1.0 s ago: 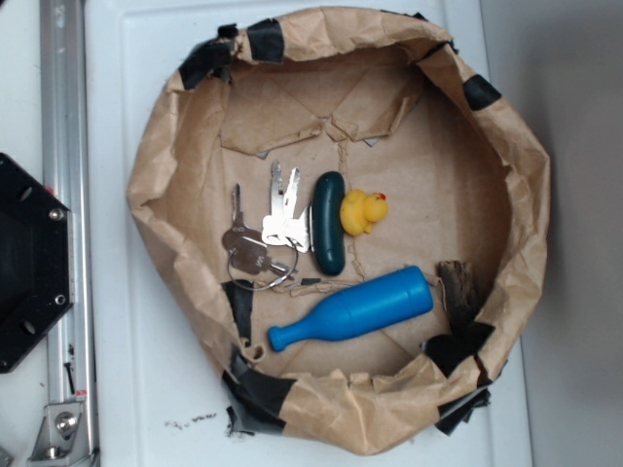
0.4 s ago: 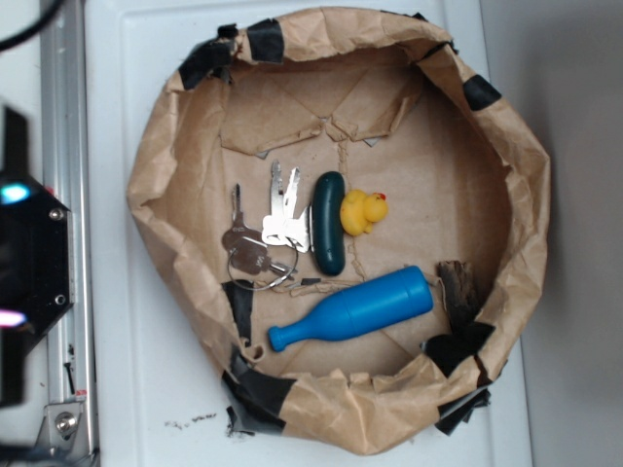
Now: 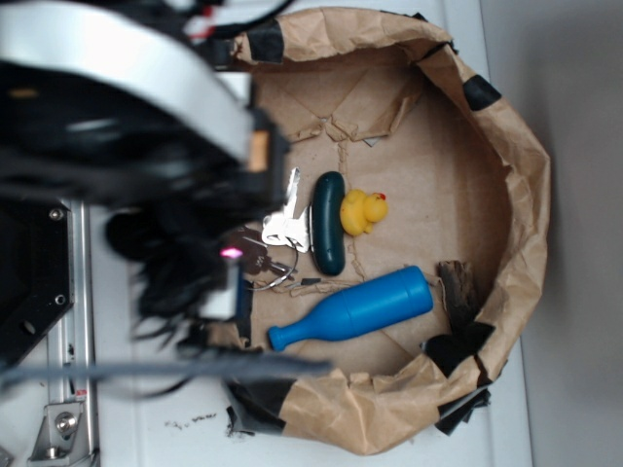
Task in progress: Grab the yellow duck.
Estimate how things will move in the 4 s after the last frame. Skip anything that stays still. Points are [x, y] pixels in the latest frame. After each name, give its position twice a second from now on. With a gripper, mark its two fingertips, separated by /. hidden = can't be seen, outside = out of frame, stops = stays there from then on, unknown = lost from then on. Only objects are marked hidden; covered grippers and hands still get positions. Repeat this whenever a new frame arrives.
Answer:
robot's right gripper: [228, 119]/[221, 245] [270, 107]/[263, 224] [298, 110]/[293, 221] [372, 126]/[363, 219] [366, 157]/[360, 216] [366, 140]/[366, 173] [376, 125]/[376, 176] [376, 146]/[384, 225] [370, 157]/[373, 215]

